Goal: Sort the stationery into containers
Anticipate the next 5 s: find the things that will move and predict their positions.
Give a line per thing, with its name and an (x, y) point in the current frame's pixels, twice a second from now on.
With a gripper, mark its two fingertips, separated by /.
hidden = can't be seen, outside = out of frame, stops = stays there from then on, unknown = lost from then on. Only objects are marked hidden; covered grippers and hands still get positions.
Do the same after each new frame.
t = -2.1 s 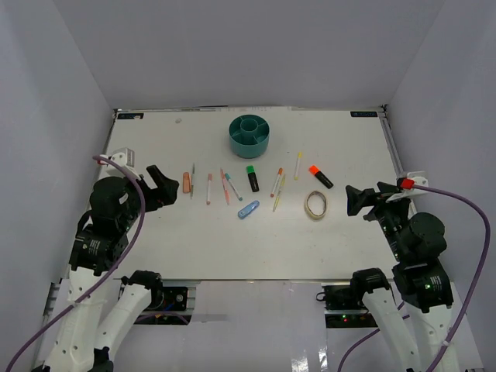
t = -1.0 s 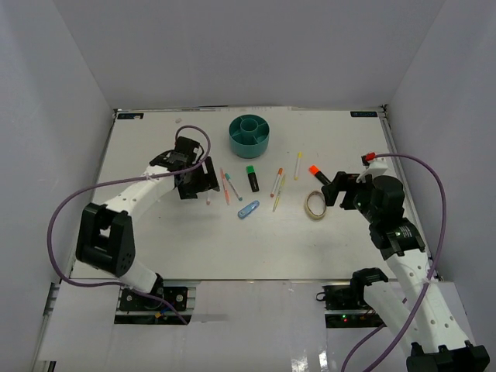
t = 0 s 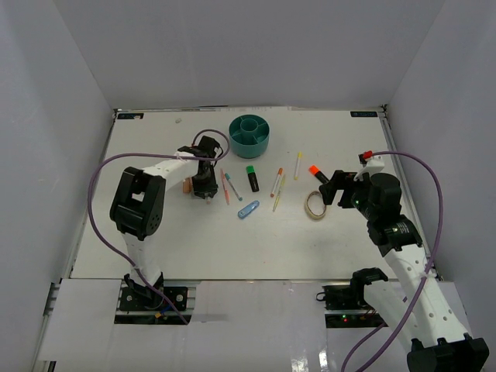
white marker with peach cap: (209, 189) (212, 188) (243, 150) (254, 158) (257, 159) (261, 154) (266, 148) (284, 106) (270, 110) (263, 112) (256, 124)
robot's left gripper: (206, 197)/(213, 196) (212, 195)/(214, 195) (239, 165)/(241, 165) (250, 167)/(251, 168) (252, 169)/(253, 170) (252, 169)/(253, 170) (232, 157)/(253, 168) (200, 157)/(223, 157) (199, 160)/(222, 159) (201, 160)/(224, 159) (204, 164)/(227, 162)
robot's right gripper: (320, 186)/(344, 186) (316, 186)/(339, 184) (283, 155)/(302, 150) (257, 146)/(274, 141) (253, 147)/(265, 144) (256, 146)/(259, 145) (266, 138)/(268, 138) (287, 91)/(289, 91) (272, 99)/(274, 99) (264, 104)/(267, 104) (261, 112)/(272, 110)

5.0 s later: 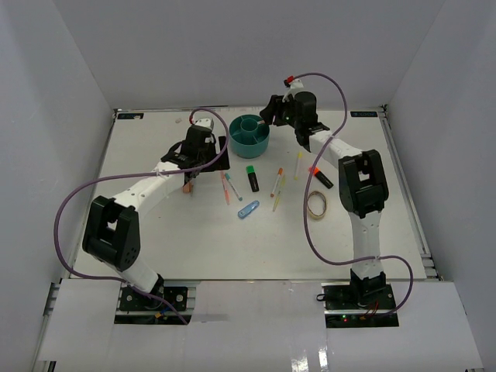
white marker with teal cap: (233, 187) (233, 187) (233, 187) (233, 187) (234, 186) (239, 174) (249, 162) (258, 157) (260, 154) (274, 133) (273, 107)
robot's left gripper: (204, 164)/(227, 162) (216, 174)/(238, 169) (228, 189)/(246, 184) (231, 193)/(242, 190) (235, 194)/(238, 193) (238, 186)/(239, 185) (245, 172)/(247, 173) (255, 166)/(257, 168) (256, 163)/(259, 167) (219, 156)/(240, 164) (207, 168)/(229, 169)
robot's right gripper: (261, 112)/(272, 110) (291, 109)/(316, 107) (309, 173)/(334, 172) (309, 181)/(334, 180) (310, 183)/(334, 182) (297, 182)/(320, 178) (270, 150)/(290, 145) (257, 148)/(274, 145) (261, 146)/(263, 146) (276, 122)/(279, 122) (274, 99)/(277, 99)

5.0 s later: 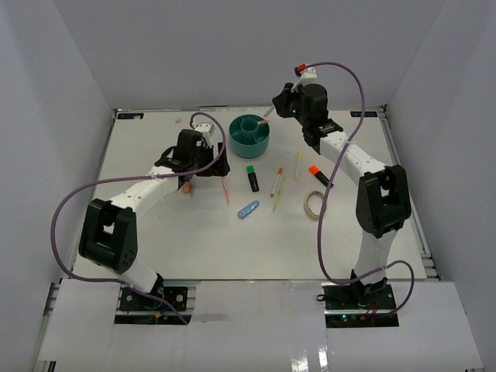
white marker with teal cap: (274, 107) (263, 111) (257, 123) stops
white marker with yellow cap: (298, 166) (298, 166) (298, 166) (298, 166) (298, 166) (298, 166) (298, 166) (299, 168) (295, 169) (288, 161) (291, 155)
robot's left gripper: (207, 168)/(229, 168) (207, 169)/(229, 169) (207, 169)/(229, 169) (208, 169)/(229, 169) (210, 169)/(231, 169) (210, 170)/(231, 170) (210, 171)/(231, 171) (211, 172)/(232, 172) (228, 166)/(249, 167) (268, 169)/(287, 177) (282, 173)/(290, 177)
robot's right gripper: (275, 99)/(278, 99) (264, 101)/(266, 100) (256, 107)/(266, 106) (270, 102)/(290, 101) (288, 136)/(308, 136) (293, 153)/(309, 155) (294, 157)/(305, 158) (299, 157)/(301, 157) (292, 145)/(294, 145) (290, 151)/(291, 151) (293, 145)/(294, 145)

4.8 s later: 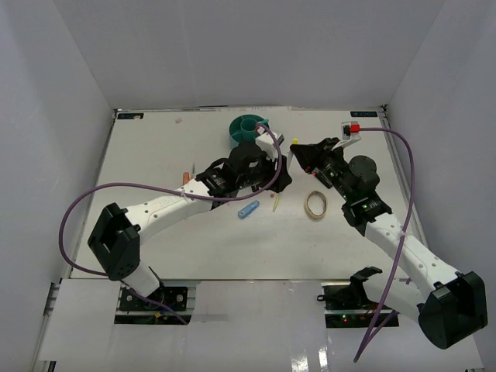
white marker with yellow cap: (291, 155) (291, 156) (285, 162) (282, 166) (280, 161) (279, 130) (267, 106) (261, 111) (258, 120) (260, 123) (261, 123)
robot's left gripper: (278, 173)/(291, 179) (287, 177)/(289, 178) (274, 178)/(277, 180) (273, 182)/(274, 184) (259, 172)/(275, 192) (215, 162)/(237, 170) (204, 166)/(227, 169) (204, 167)/(227, 171) (204, 167)/(227, 171) (208, 168)/(231, 172) (252, 170)/(272, 176)
robot's right gripper: (293, 144)/(294, 144) (292, 146)/(295, 146) (282, 154)/(292, 151) (280, 158)/(285, 155) (281, 158)/(283, 157) (279, 116)/(282, 115) (268, 95)/(271, 94) (262, 99)/(265, 98) (253, 108)/(265, 105) (271, 101)/(293, 97) (303, 153)/(329, 152)

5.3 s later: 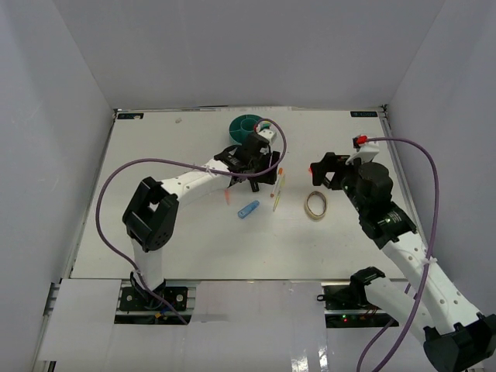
white marker with orange cap: (277, 182) (277, 182) (278, 182) (277, 178) (275, 174) (274, 170) (274, 169) (277, 167) (279, 151) (273, 117) (267, 106)
robot's left gripper: (259, 174)/(276, 178) (266, 185)/(277, 188) (267, 187)/(276, 190) (270, 188)/(271, 189) (273, 175)/(275, 176) (270, 175)/(271, 177) (271, 172)/(272, 173) (271, 175)/(272, 177) (251, 165)/(270, 180) (205, 165)/(227, 166) (201, 167)/(223, 168)
robot's right gripper: (312, 164)/(339, 164) (316, 178)/(342, 178) (317, 180)/(342, 181) (315, 182)/(341, 182) (299, 168)/(324, 166) (279, 157)/(300, 154) (278, 160)/(290, 159) (280, 158)/(283, 157) (281, 144)/(284, 143) (275, 107)/(278, 106) (266, 99)/(268, 99)

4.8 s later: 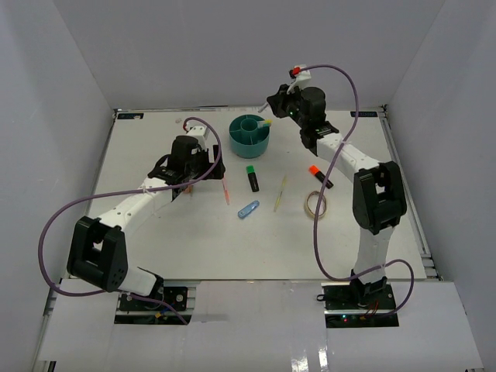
white marker with orange cap: (268, 103) (265, 110) (262, 117) (260, 124) stops
black highlighter with orange cap: (321, 177) (321, 177) (321, 177) (321, 177) (321, 177) (321, 177) (321, 177) (321, 177) (320, 175) (287, 163) (265, 160)
robot's left gripper: (201, 167)/(224, 168) (201, 167)/(223, 168) (201, 167)/(223, 168) (202, 168)/(224, 170) (203, 171)/(225, 171) (204, 172)/(226, 173) (205, 172)/(227, 173) (205, 173)/(227, 173) (213, 168)/(234, 168) (231, 157)/(249, 154) (248, 146)/(263, 144)
robot's right gripper: (269, 98)/(272, 97) (262, 101)/(265, 100) (261, 110)/(263, 109) (256, 116)/(269, 113) (270, 93)/(294, 87) (320, 145)/(344, 147) (315, 179)/(338, 180) (314, 184)/(331, 181) (321, 183)/(327, 182) (284, 165)/(289, 161) (265, 169)/(269, 164)

